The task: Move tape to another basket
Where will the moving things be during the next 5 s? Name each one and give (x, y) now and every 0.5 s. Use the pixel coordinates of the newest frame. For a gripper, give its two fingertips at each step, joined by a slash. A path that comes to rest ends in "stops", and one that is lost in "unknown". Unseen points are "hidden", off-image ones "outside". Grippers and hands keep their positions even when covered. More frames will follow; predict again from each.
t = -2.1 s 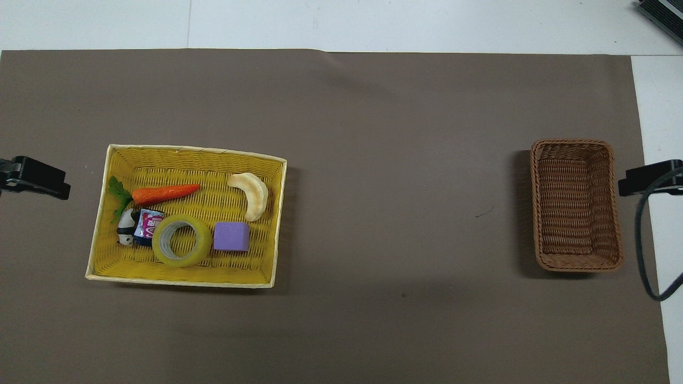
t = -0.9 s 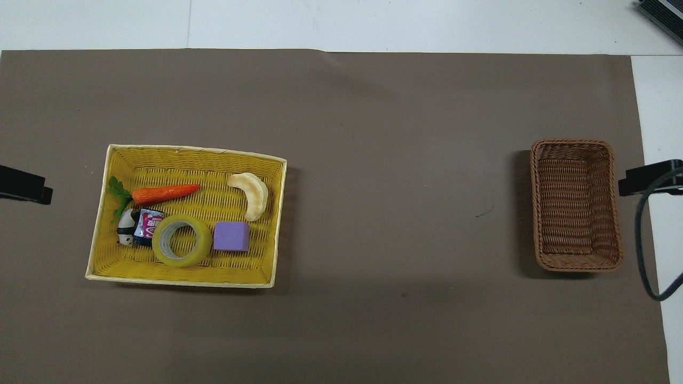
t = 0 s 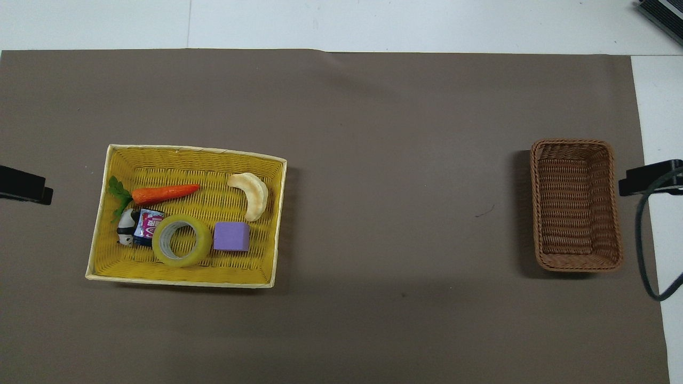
yellow tape roll: (181, 240) (181, 240) (181, 240) (181, 240) (181, 240) (181, 240) (182, 240) (182, 238) (181, 229) (165, 208) (175, 200)
robot's left gripper: (43, 196)/outside (44, 196)/outside (45, 197)/outside (56, 200)/outside (109, 211)/(57, 221) (143, 231)/(99, 245) (166, 242)/(131, 254) (178, 244)/(165, 248) (170, 236)/(161, 238) (151, 216)/(141, 219) (164, 208)/(153, 211)
robot's right gripper: outside/(625, 187) outside/(625, 187) outside/(625, 187) outside/(625, 187) outside/(625, 187) outside/(625, 187) outside/(625, 187) outside/(624, 187) outside/(624, 187) outside/(621, 187) (586, 175)/(527, 171)

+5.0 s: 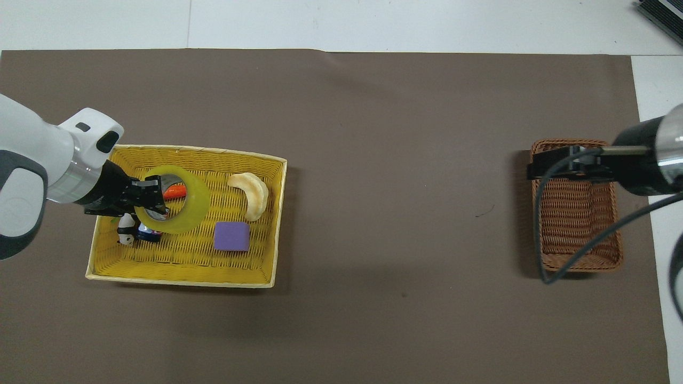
yellow tape roll: (172, 199) (256, 220) (320, 234) (352, 232) (371, 230) (385, 213) (410, 194) (482, 179) (548, 182) (569, 194) (571, 198)
robot's left gripper: (161, 208)/(150, 211) (251, 222)/(241, 224) (316, 238)/(305, 240) (338, 231)/(327, 233) (356, 231)/(345, 234) (375, 220)/(345, 231) (393, 190)/(355, 220) (371, 192)/(337, 226) (275, 170)/(240, 201) (176, 178)/(132, 189) (107, 194)/(52, 191)
robot's right gripper: (594, 175)/(534, 171) (456, 189)/(404, 179) (403, 207)/(359, 194) (403, 220)/(364, 219) (401, 223)/(367, 223) (397, 216)/(393, 215) (416, 199)/(416, 199) (491, 176)/(491, 176) (567, 190)/(567, 190) (571, 200)/(571, 199) (571, 201)/(570, 201)

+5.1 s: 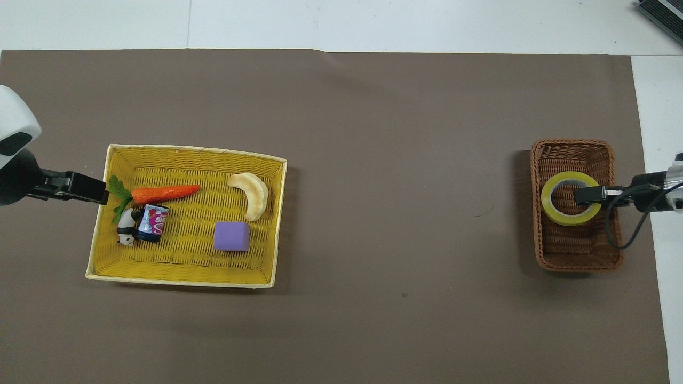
robot's left gripper: (102, 196)/(46, 193) (84, 193)/(25, 187) (78, 185)/(19, 180) (78, 184)/(18, 179) (54, 183)/outside (55, 184)/outside (55, 192)/outside (55, 192)/outside stops
robot's right gripper: (571, 201)/(570, 201) (575, 204)/(568, 203) (601, 181)/(580, 181) (635, 137)/(602, 148) (626, 145)/(575, 150) (614, 185)/(552, 182) outside/(616, 184) outside/(616, 192) outside/(617, 197) outside/(622, 196) outside/(629, 197)

